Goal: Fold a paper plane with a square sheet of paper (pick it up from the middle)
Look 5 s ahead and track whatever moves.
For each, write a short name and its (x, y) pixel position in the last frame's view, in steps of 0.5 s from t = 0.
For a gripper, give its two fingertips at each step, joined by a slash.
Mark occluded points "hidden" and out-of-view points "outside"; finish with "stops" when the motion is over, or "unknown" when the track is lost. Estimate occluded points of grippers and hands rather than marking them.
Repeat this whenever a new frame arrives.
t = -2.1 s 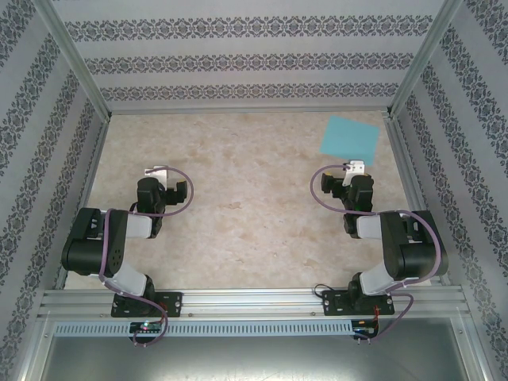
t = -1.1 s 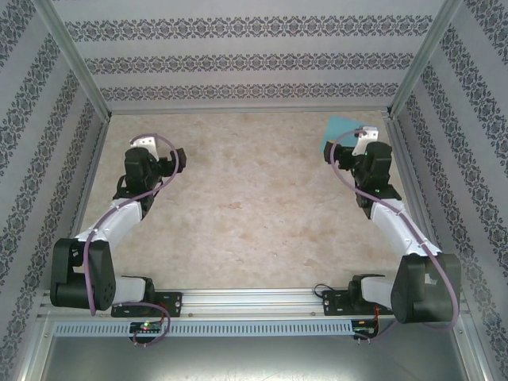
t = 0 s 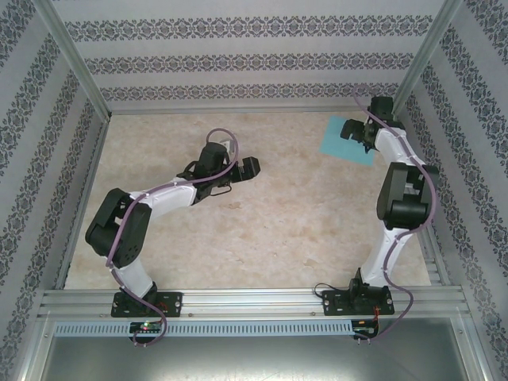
light blue paper sheet: (350, 140) (350, 140) (350, 140) (350, 140) (346, 144) (343, 149) (333, 161) (333, 161) (329, 160) stops
robot's left gripper: (236, 171)/(257, 166) (246, 165)/(267, 160) (247, 167)/(269, 163) (246, 168)/(268, 166) (245, 171)/(266, 169) (244, 172)/(266, 170) (239, 175)/(261, 174) (225, 177)/(248, 177) (218, 181)/(242, 182) stops
robot's right gripper: (348, 133)/(373, 142) (344, 140)/(367, 149) (335, 146)/(358, 151) (333, 152)/(355, 156) (332, 152)/(352, 156) (325, 156)/(345, 158) (309, 174)/(329, 173) (298, 188)/(318, 187) (310, 164)/(330, 168) (312, 159)/(330, 164) (309, 167)/(326, 169)

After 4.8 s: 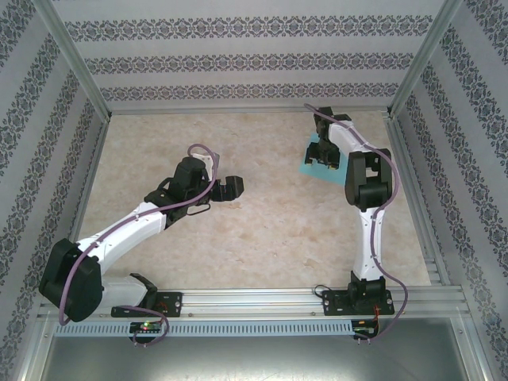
light blue paper sheet: (329, 160) (322, 164) (317, 169) (302, 181) (289, 200) (280, 217) (280, 217) (279, 215) (272, 211) (262, 207) (262, 207)
robot's left gripper: (217, 183)/(241, 183) (216, 183)/(240, 183) (214, 184)/(237, 184) (213, 181)/(236, 182) (197, 192)/(220, 189) (191, 199)/(214, 194) (192, 200)/(214, 195) (192, 200)/(214, 195) (190, 203)/(213, 197) (184, 205)/(208, 199) (184, 204)/(208, 198)
robot's right gripper: (312, 164)/(329, 168) (306, 169)/(326, 170) (301, 175)/(318, 177) (284, 186)/(301, 187) (258, 209)/(275, 207) (256, 231)/(274, 226) (267, 204)/(288, 211) (271, 204)/(289, 215) (259, 203)/(279, 207) (250, 209)/(267, 202) (251, 204)/(270, 200)

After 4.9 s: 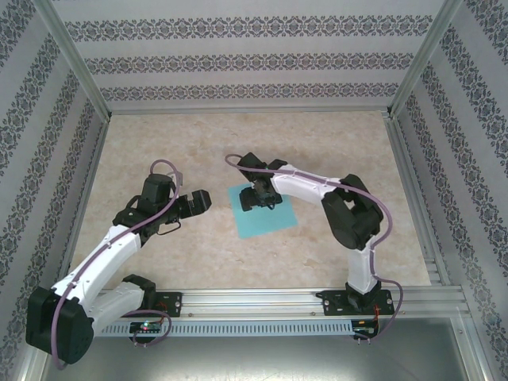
light blue paper sheet: (262, 207) (262, 207) (262, 206) (262, 205) (261, 205) (257, 201) (255, 201) (253, 206) (252, 211) (253, 214) (254, 216)
robot's left gripper: (183, 205)/(207, 199) (187, 206)/(211, 199) (192, 206)/(214, 199) (192, 210)/(214, 203) (192, 212)/(214, 205) (192, 211)/(214, 204) (187, 198)/(210, 192) (203, 203)/(222, 196) (224, 210)/(240, 205) (231, 212)/(245, 210) (241, 217)/(248, 216)
robot's right gripper: (250, 205)/(269, 201) (253, 208)/(272, 204) (253, 205)/(271, 200) (252, 205)/(268, 201) (253, 203)/(263, 200) (256, 201)/(260, 200) (237, 191)/(239, 191) (245, 199)/(248, 200) (256, 207)/(260, 208) (259, 213)/(264, 214) (260, 216)/(265, 217)

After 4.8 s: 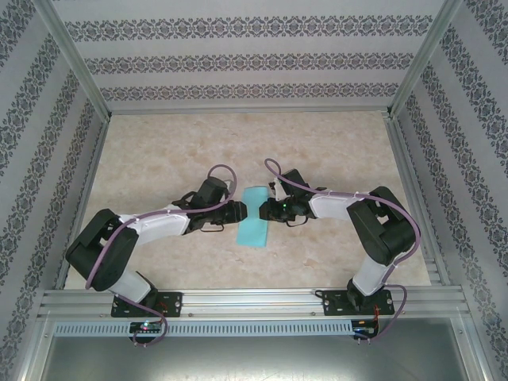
robot's left gripper: (238, 214)/(246, 213) (240, 222)/(247, 221) (241, 221)/(247, 221) (241, 221)/(248, 222) (241, 222)/(249, 222) (239, 213)/(250, 214) (228, 205)/(239, 205) (225, 213)/(236, 212) (230, 213)/(240, 212) (234, 215)/(243, 213) (240, 218)/(247, 217)
robot's right gripper: (261, 216)/(265, 217) (260, 216)/(266, 217) (263, 208)/(272, 210) (262, 200)/(271, 201) (261, 202)/(271, 202) stops

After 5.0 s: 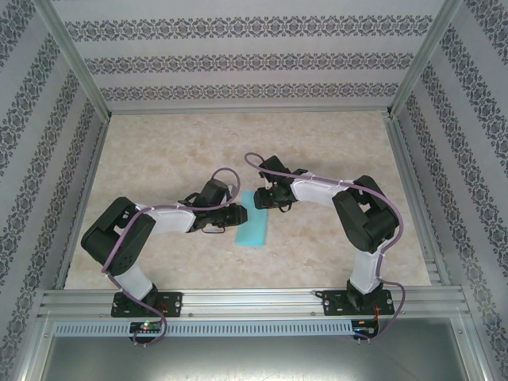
robot's right gripper: (259, 204)/(270, 203) (259, 204)/(270, 203) (259, 204)/(270, 203) (266, 205)/(278, 204) (264, 205)/(267, 206) (263, 212)/(265, 213) (266, 213)/(267, 214) (264, 218)/(264, 218) (270, 222)/(270, 222) (262, 221)/(262, 221) (263, 231)/(263, 231)

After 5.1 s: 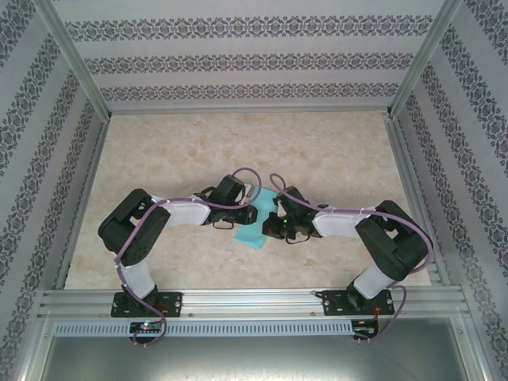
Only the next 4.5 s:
robot's right gripper: (264, 232)/(264, 232) (266, 242)/(266, 242) (258, 233)/(258, 233) (258, 244)/(258, 244) (265, 250)/(265, 250) (268, 216)/(268, 216) (269, 215)/(269, 215) (277, 209)/(277, 209) (270, 202)/(270, 202) (274, 204)/(274, 204)

